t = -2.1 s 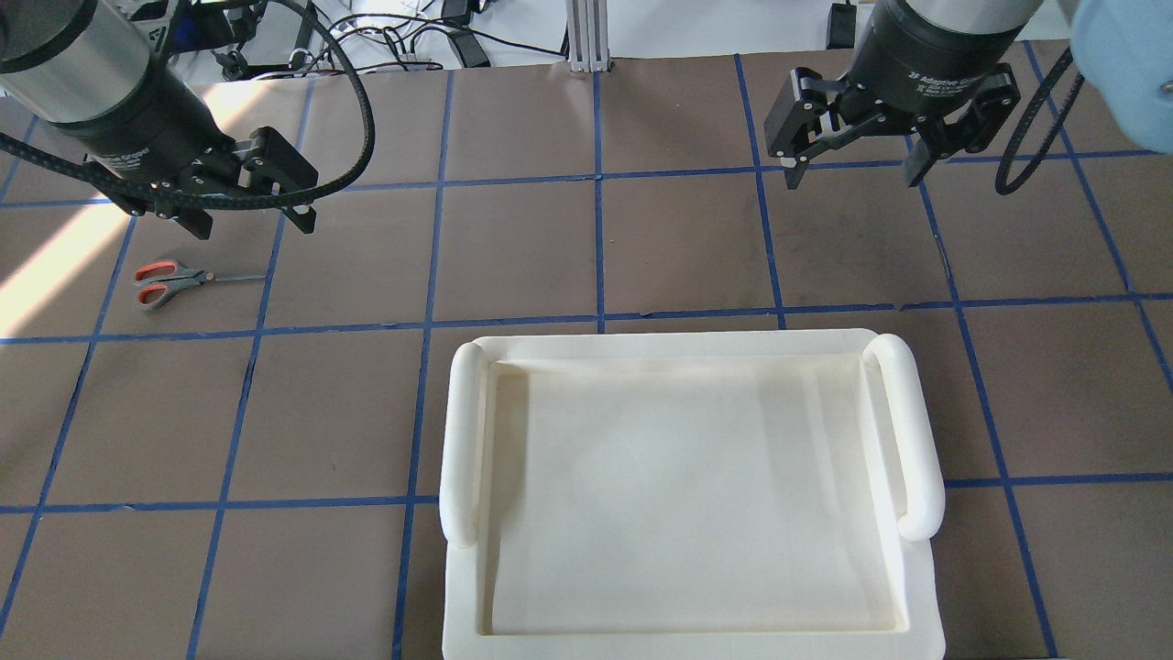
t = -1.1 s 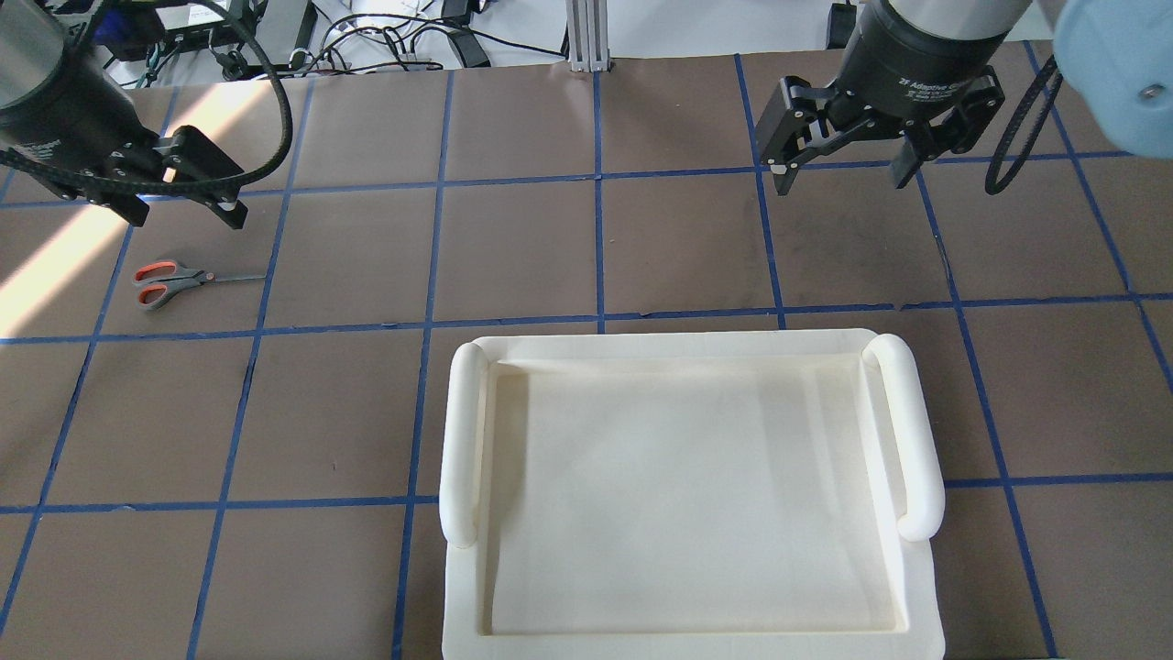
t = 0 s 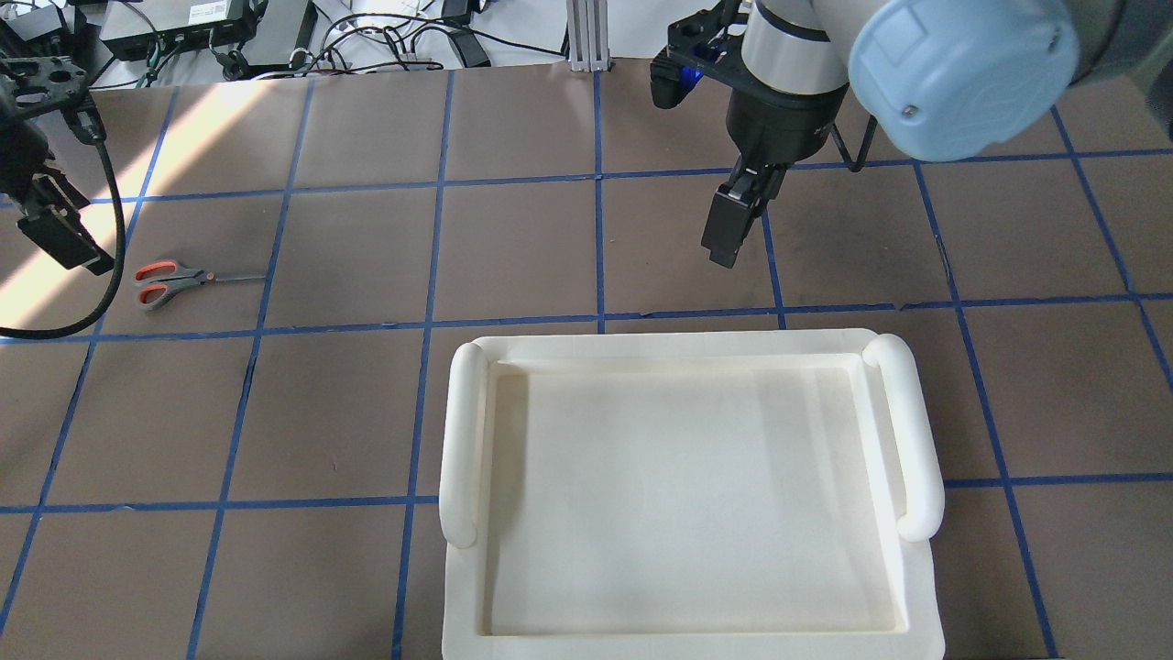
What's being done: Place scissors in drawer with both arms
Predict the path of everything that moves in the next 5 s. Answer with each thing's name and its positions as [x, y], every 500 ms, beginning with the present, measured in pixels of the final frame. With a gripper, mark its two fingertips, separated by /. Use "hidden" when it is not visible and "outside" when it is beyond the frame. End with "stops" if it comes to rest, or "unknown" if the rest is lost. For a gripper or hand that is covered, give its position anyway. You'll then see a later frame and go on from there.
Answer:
orange-handled scissors: [187, 280] [187, 280] [187, 280] [187, 280] [187, 280] [187, 280] [187, 280] [186, 280] [184, 277] [178, 263] [169, 239]
robot's left gripper: [86, 212]/[111, 269] [101, 232]/[92, 292] [147, 243]/[122, 298] [176, 248]/[155, 300] [195, 252]/[176, 303] [202, 258]/[184, 305] [205, 260]/[188, 307] [203, 264]/[191, 299] [203, 271]/[196, 290] [198, 256]/[191, 276] [191, 230]/[182, 251]
robot's right gripper: [722, 260]/[763, 197] [705, 304]/[708, 240] [659, 325]/[654, 266] [651, 337]/[642, 284] [654, 350]/[644, 301] [652, 353]/[643, 301] [644, 344]/[638, 296] [648, 364]/[642, 319] [649, 369]/[642, 323] [652, 380]/[646, 335] [652, 384]/[645, 337]

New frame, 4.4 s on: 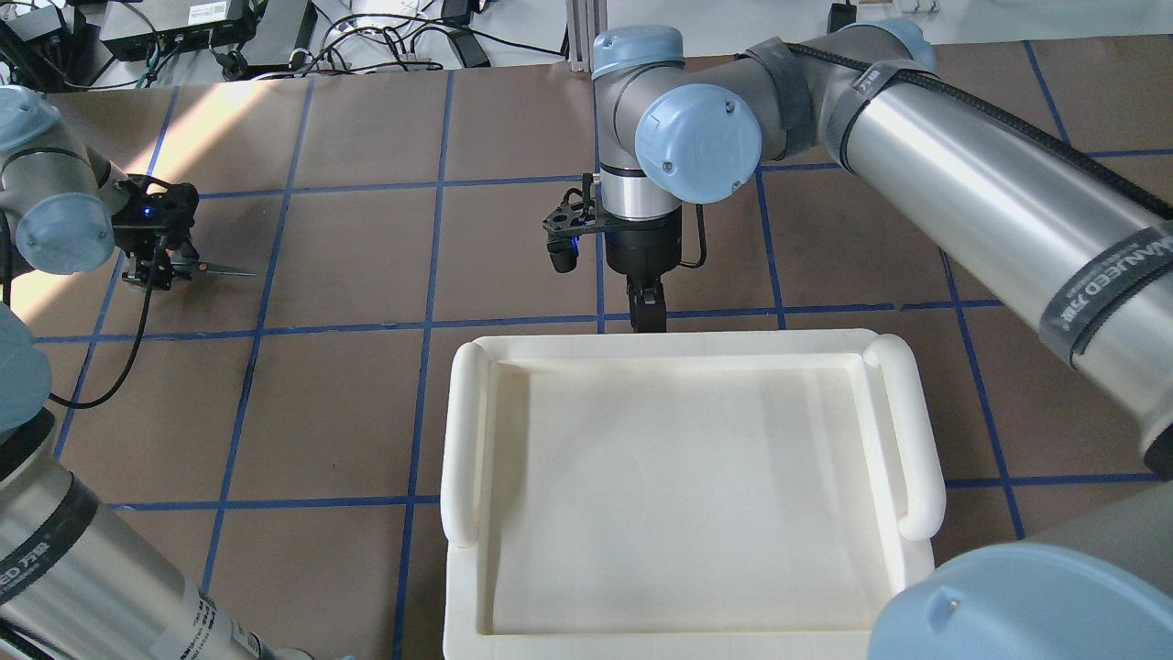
orange-handled scissors: [180, 268] [170, 241] [167, 228] [167, 232] [169, 235] [171, 237] stops
wooden drawer with white handle: hidden hidden hidden hidden hidden hidden [653, 367] [652, 341] [649, 327] [647, 314] [648, 309]
robot's left gripper: [200, 261]/[193, 281] [190, 233]/[182, 254] [188, 223]/[179, 244] [187, 228]/[178, 249] [191, 231]/[182, 252] [194, 233]/[185, 255] stops
robot's right gripper: [651, 377]/[645, 332] [653, 385]/[646, 339] [653, 376]/[646, 329] [654, 374]/[646, 329] [652, 364]/[646, 330] [643, 336]/[638, 302] [646, 301]/[642, 269] [645, 274]/[642, 241] [639, 258]/[635, 224] [635, 247]/[632, 211] [637, 240]/[633, 199]

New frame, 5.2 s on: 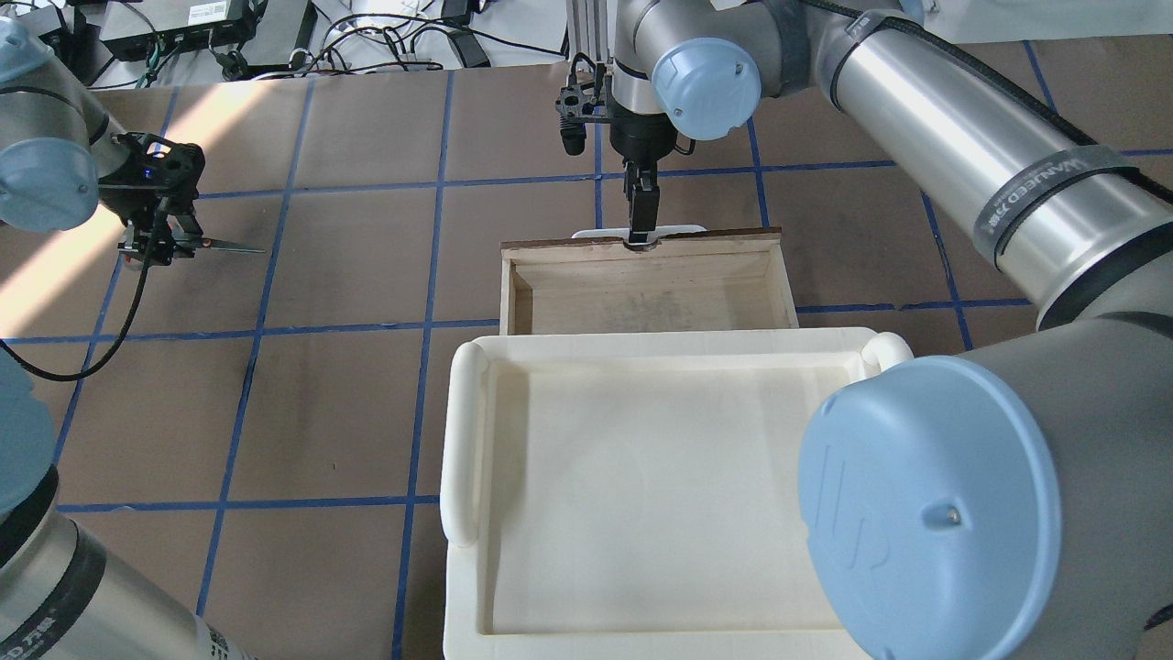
orange-handled scissors: [180, 240] [182, 239] [202, 231] [283, 208] [371, 194] [442, 225] [511, 262] [580, 300] [596, 313] [591, 320] [584, 325]
robot's left gripper: [203, 238]/[194, 259] [203, 238]/[195, 259] [219, 227]/[211, 249] [297, 202]/[291, 225] [384, 185]/[378, 211] [506, 212]/[501, 240] [582, 261]/[579, 289] [598, 295]/[595, 323] [602, 306]/[598, 332] [604, 312]/[599, 338] [606, 301]/[599, 341]
robot's right gripper: [638, 237]/[633, 192] [644, 203]/[643, 150] [674, 148]/[704, 92] [720, 160]/[780, 107] [742, 218]/[828, 178] [752, 219]/[849, 195] [776, 202]/[878, 187] stops

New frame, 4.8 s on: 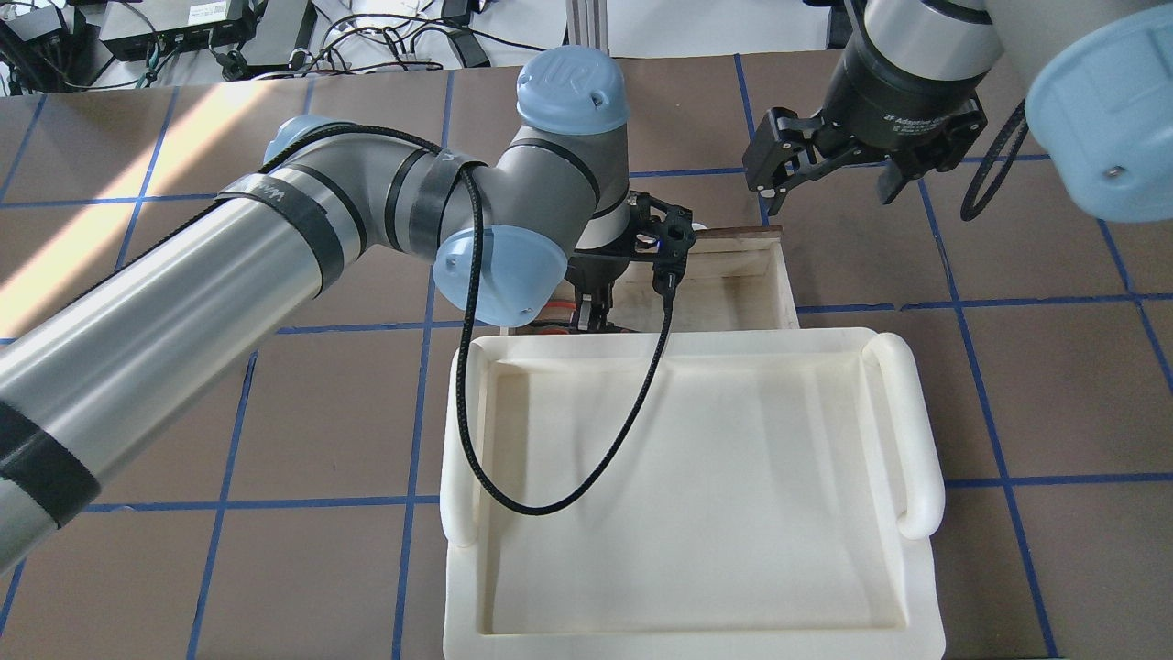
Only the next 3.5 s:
robot's left gripper: [605, 311]/[600, 337] [606, 269]/[596, 337] [580, 227]/[595, 299] [495, 164]/[546, 223] [381, 135]/[465, 148] [271, 162]/[359, 150] [217, 191]/[309, 178] [203, 220]/[299, 205]
robot's right gripper: [773, 205]/[876, 196] [772, 206]/[876, 197] [772, 208]/[875, 199] [773, 207]/[876, 198] [773, 198]/[876, 189] [771, 178]/[874, 169] stops

